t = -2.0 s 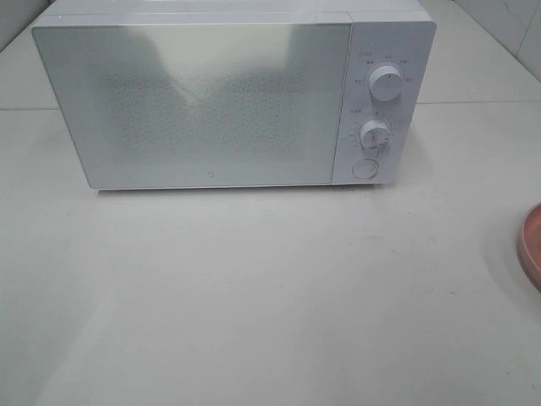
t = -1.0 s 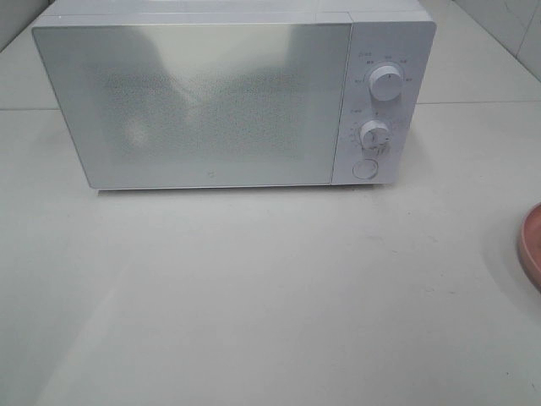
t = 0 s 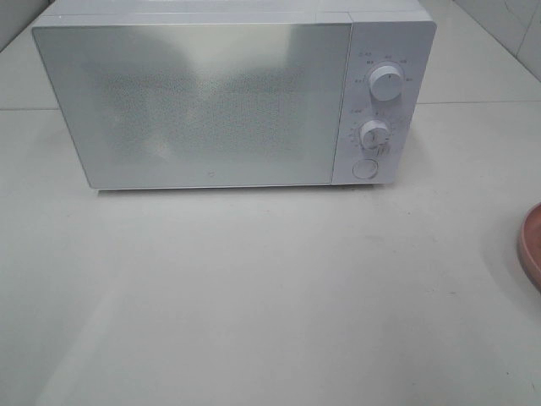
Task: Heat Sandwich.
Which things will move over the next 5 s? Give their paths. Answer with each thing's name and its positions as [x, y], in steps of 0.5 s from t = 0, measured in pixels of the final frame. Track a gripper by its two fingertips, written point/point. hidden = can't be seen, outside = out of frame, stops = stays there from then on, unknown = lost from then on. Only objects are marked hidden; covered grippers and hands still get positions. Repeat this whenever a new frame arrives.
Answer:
black robot gripper: outside outside [510, 100]/[511, 73] [472, 145]/[472, 106] [421, 191]/[427, 161] [397, 217]/[403, 195] [398, 207]/[406, 188] [415, 193]/[422, 178] [433, 198]/[434, 183] [419, 204]/[420, 196] [397, 194]/[398, 187]

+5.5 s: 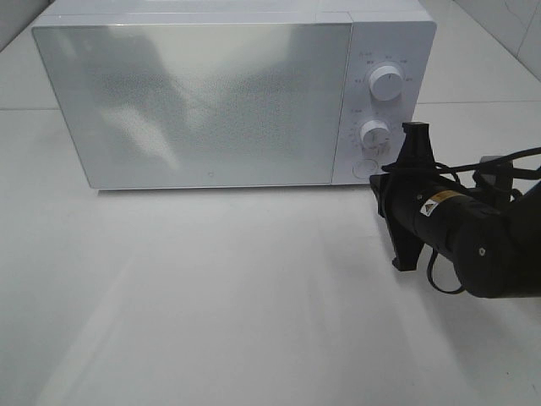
white microwave door: [200, 105] [200, 105] [200, 106] [200, 108] [181, 142] [157, 172] [138, 186] [131, 191] stops
black robot gripper: [374, 184]/[375, 178] [369, 177]/[370, 172] [364, 172]/[365, 168] [362, 171]/[363, 167] [361, 171]/[362, 167] [360, 172]/[361, 167] [358, 174]/[359, 169] [363, 187]/[363, 182] [375, 197]/[376, 192] [386, 208]/[383, 193] [402, 232]/[377, 180]

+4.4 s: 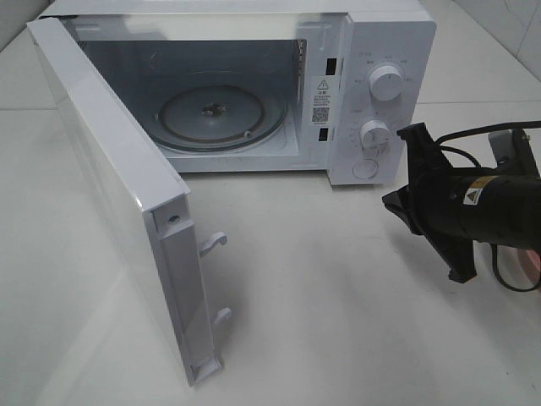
black robot gripper: [384, 203]/[385, 198] [396, 228]/[374, 171] [428, 249]/[386, 215] [503, 251]/[467, 215] [503, 255]/[494, 205] [507, 258]/[497, 211] [497, 275]/[505, 238] [496, 286]/[517, 256] [525, 282]/[535, 255] [537, 276]/[539, 254] [539, 268]/[539, 250]

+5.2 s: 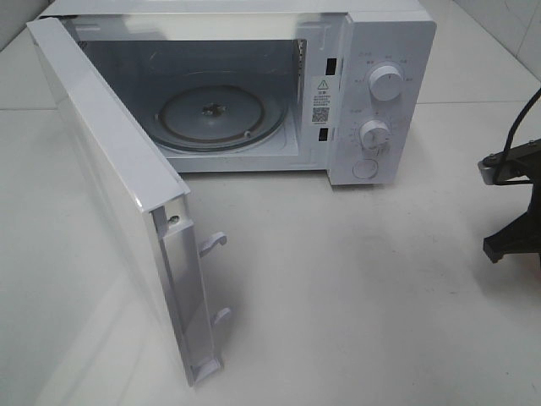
pink plate with sandwich: hidden hidden hidden hidden [523, 222] [496, 233] [464, 237] [431, 234] [396, 225] [360, 211] [323, 197]
black robot gripper: [539, 264]/[539, 247] [538, 245]/[539, 230] [531, 246]/[534, 230] [522, 247]/[527, 230] [499, 258]/[504, 239] [474, 272]/[478, 249] [452, 275]/[456, 248] [433, 267]/[438, 239] [412, 250]/[414, 219] [387, 227]/[385, 193] [363, 204]/[356, 166]

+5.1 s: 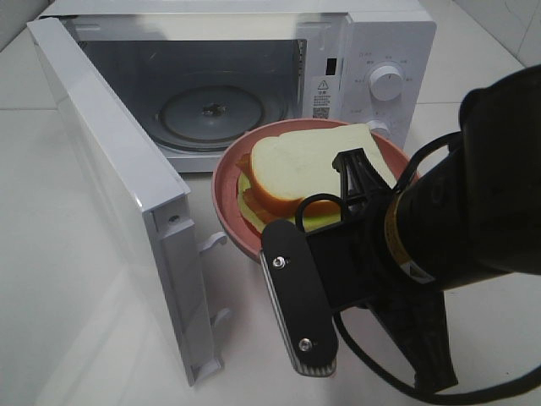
pink plate with sandwich: [316, 195] [309, 196] [285, 201] [280, 199] [260, 188] [239, 173] [219, 161] [205, 148] [196, 136] [191, 125] [190, 113]
black robot gripper: [358, 200]/[350, 161] [353, 189]/[347, 154] [341, 189]/[333, 156] [340, 186]/[331, 153] [318, 177]/[309, 144] [289, 161]/[278, 129] [260, 147]/[249, 115] [241, 133]/[229, 103] [229, 121]/[218, 91] [221, 111]/[212, 83] [221, 102]/[211, 76]

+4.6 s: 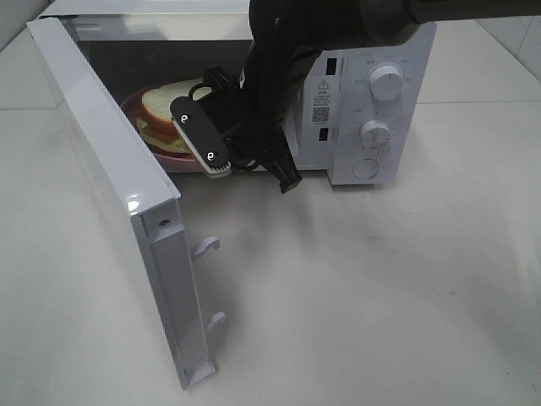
pink plate with sandwich: [191, 124] [190, 110] [204, 101] [205, 106] stops
black robot gripper: [221, 110]/[212, 83] [221, 100]/[211, 74] [230, 95]/[221, 71] [230, 100]/[221, 77] [230, 126]/[229, 76] [236, 148]/[242, 69] [253, 164]/[262, 62] [280, 173]/[300, 52] [318, 199]/[354, 64] [377, 228]/[428, 76] [471, 271]/[507, 118]

